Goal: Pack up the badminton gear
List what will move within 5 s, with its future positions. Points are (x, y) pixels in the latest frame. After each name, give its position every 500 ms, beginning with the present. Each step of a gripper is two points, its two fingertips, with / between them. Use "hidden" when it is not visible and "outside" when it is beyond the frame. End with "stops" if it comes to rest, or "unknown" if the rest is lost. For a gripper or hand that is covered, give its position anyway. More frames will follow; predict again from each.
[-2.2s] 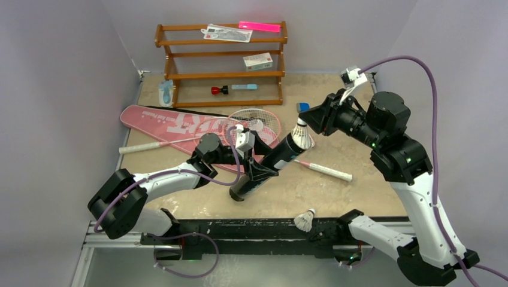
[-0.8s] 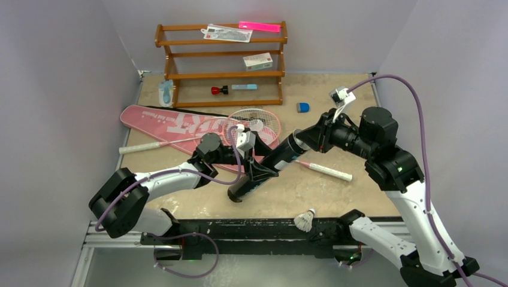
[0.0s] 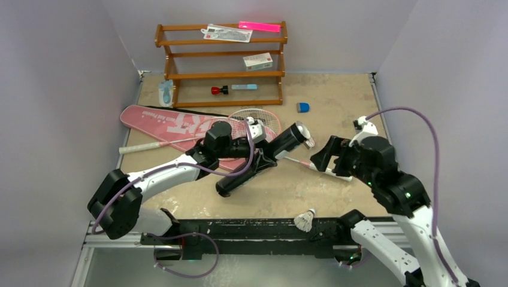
black shuttlecock tube: (263, 159) (257, 154) (251, 149) (248, 146) (248, 146) (248, 146) (248, 146) (248, 146) (250, 147) (255, 150) (261, 160)
white feather shuttlecock: (300, 131) (292, 123) (285, 116) (280, 111) (281, 111) (281, 112) (281, 113) (281, 113) (283, 115) (287, 122) (287, 144)
white feather shuttlecock: (305, 220) (305, 220) (305, 220) (302, 219) (298, 215) (298, 214) (297, 213) (297, 212) (301, 169) (317, 127) (315, 123)
robot's left gripper: (273, 148)/(277, 163) (257, 134)/(266, 149) (253, 131)/(262, 146) (254, 131)/(262, 147) (254, 132)/(263, 147) (255, 132)/(263, 148) (255, 132)/(263, 149) (255, 133)/(263, 149) (257, 133)/(264, 150) (261, 138)/(267, 156) (266, 150)/(267, 170)
robot's right gripper: (311, 156)/(333, 159) (306, 192)/(326, 205) (303, 207)/(318, 219) (298, 211)/(308, 218) (297, 210)/(307, 218) (297, 208)/(308, 218) (299, 208)/(309, 218) (301, 206)/(305, 211) (306, 160)/(310, 164) (325, 114)/(330, 113) (322, 111)/(327, 108)

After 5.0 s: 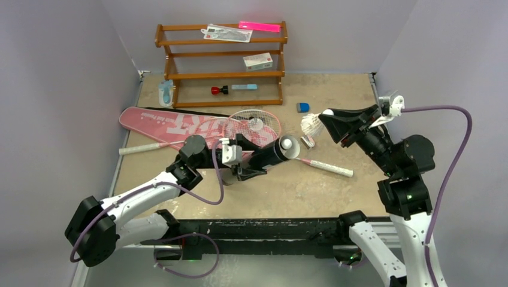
white feather shuttlecock: (314, 123) (309, 128) (304, 132) (300, 132) (298, 133) (297, 134) stops
robot's right gripper: (322, 112)/(326, 108) (317, 120)/(321, 116) (311, 116)/(314, 112) (307, 116)/(310, 113) (304, 115)/(306, 113) (302, 118)/(305, 116) stops

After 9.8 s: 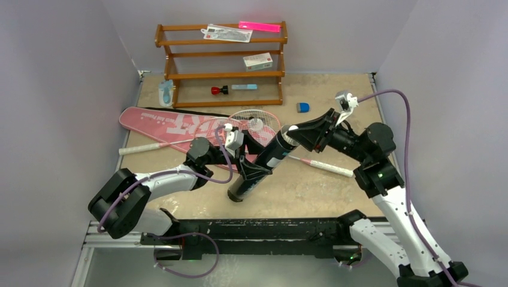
black shuttlecock tube: (263, 163) (263, 163) (264, 163) (264, 164) (264, 165) (261, 160) (245, 140) (233, 135) stops
white feather shuttlecock: (290, 136) (290, 134) (291, 133) (291, 134) (290, 136) (285, 127) (258, 98) (245, 91) stops
pink racket with white grip: (198, 137) (198, 137) (198, 137) (198, 137) (198, 137) (198, 137) (198, 137) (198, 137) (198, 138) (197, 145) (198, 156)
robot's left gripper: (273, 153)/(272, 170) (273, 153)/(272, 169) (273, 153)/(272, 170) (273, 153)/(272, 170) (273, 154)/(272, 170) (272, 152)/(272, 168) (246, 123)/(256, 138) (231, 119)/(245, 131) stops
robot's right gripper: (288, 131)/(290, 127) (289, 129)/(296, 122) (299, 120)/(299, 119) (295, 121)/(295, 121) (289, 126)/(289, 126) (306, 120)/(317, 115) (300, 129)/(312, 129) (281, 131)/(289, 135) (273, 126)/(282, 130) (276, 131)/(277, 131) (275, 154)/(289, 158)

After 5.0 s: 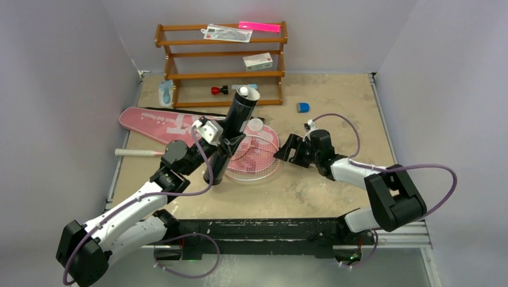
white feather shuttlecock: (246, 94) (245, 93) (239, 90) stops
robot's right gripper: (275, 155)/(288, 159) (262, 116)/(279, 118) (248, 126)/(266, 123) (249, 124)/(265, 121) (248, 124)/(266, 120) (243, 116)/(261, 112) (245, 121)/(263, 117) (248, 120)/(261, 117) (256, 120)/(270, 118) (259, 167)/(270, 165) (248, 160)/(260, 163)

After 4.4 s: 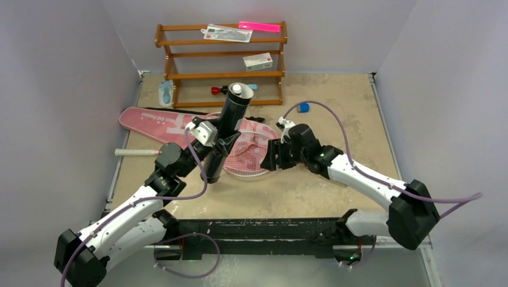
black shuttlecock tube: (226, 133) (226, 133) (226, 133) (225, 132) (225, 132) (225, 132) (238, 133) (273, 149) (294, 150) (292, 151) (288, 152)
white feather shuttlecock: (239, 90) (238, 90) (238, 90) (237, 90) (237, 90) (237, 90) (247, 93) (282, 115) (312, 119) (308, 122) (299, 124)
translucent round tube lid: hidden hidden hidden (251, 160) (251, 160) (252, 160) (277, 147) (319, 136) (346, 130) (340, 121) (331, 111)
robot's left gripper: (225, 118)/(239, 131) (225, 118)/(239, 131) (225, 118)/(239, 131) (224, 118)/(238, 130) (224, 118)/(238, 130) (224, 118)/(238, 130) (235, 120)/(247, 135) (276, 138)/(285, 155) (299, 138)/(307, 155) (296, 140)/(303, 158) (283, 139)/(293, 161)
robot's right gripper: (262, 165)/(274, 162) (248, 165)/(259, 166) (251, 152)/(264, 155) (257, 157)/(264, 155) (256, 155)/(261, 153) (259, 157)/(260, 157) (278, 144)/(278, 144) (325, 137)/(325, 137) (358, 127)/(358, 127) (366, 129)/(366, 129) (355, 117)/(355, 117)

